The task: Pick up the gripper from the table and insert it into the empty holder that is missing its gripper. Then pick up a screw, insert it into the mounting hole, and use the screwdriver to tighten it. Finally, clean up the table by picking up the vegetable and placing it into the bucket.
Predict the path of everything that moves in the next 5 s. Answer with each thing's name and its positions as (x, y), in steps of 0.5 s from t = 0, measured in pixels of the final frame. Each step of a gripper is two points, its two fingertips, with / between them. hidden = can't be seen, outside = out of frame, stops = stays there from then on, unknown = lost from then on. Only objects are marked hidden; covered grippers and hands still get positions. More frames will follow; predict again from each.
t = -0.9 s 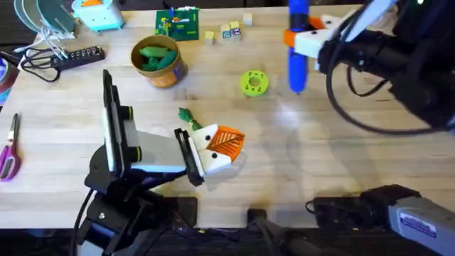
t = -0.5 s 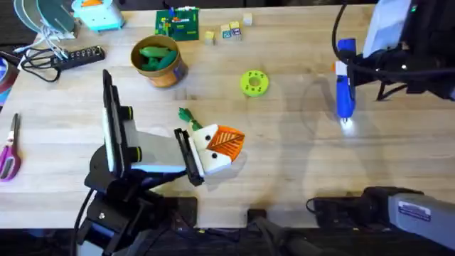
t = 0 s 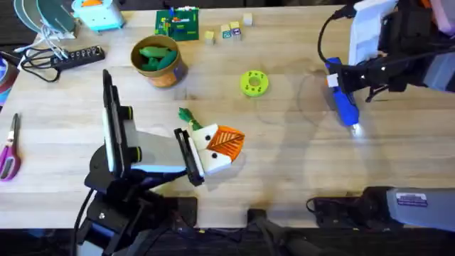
green leafy toy vegetable: (191, 122) (191, 122) (191, 122) (191, 122) (191, 122) (191, 122) (191, 122) (190, 123) (188, 119) (172, 83) (150, 55)
left gripper: (245, 134)/(245, 137) (245, 134)/(245, 137) (243, 132)/(245, 139) (235, 123)/(246, 141) (219, 105)/(245, 137) (169, 91)/(211, 100) (169, 107)/(212, 109) (177, 118)/(202, 116) (182, 121)/(194, 116) (165, 83)/(179, 77) (138, 51)/(160, 43)
right gripper: (331, 86)/(348, 81) (322, 86)/(366, 71) (324, 67)/(373, 48) (326, 48)/(381, 23) (333, 36)/(393, 5) (331, 35)/(390, 6) (331, 35)/(390, 6) (331, 35)/(390, 6) (331, 35)/(390, 6) (331, 34)/(390, 7) (330, 38)/(389, 13)

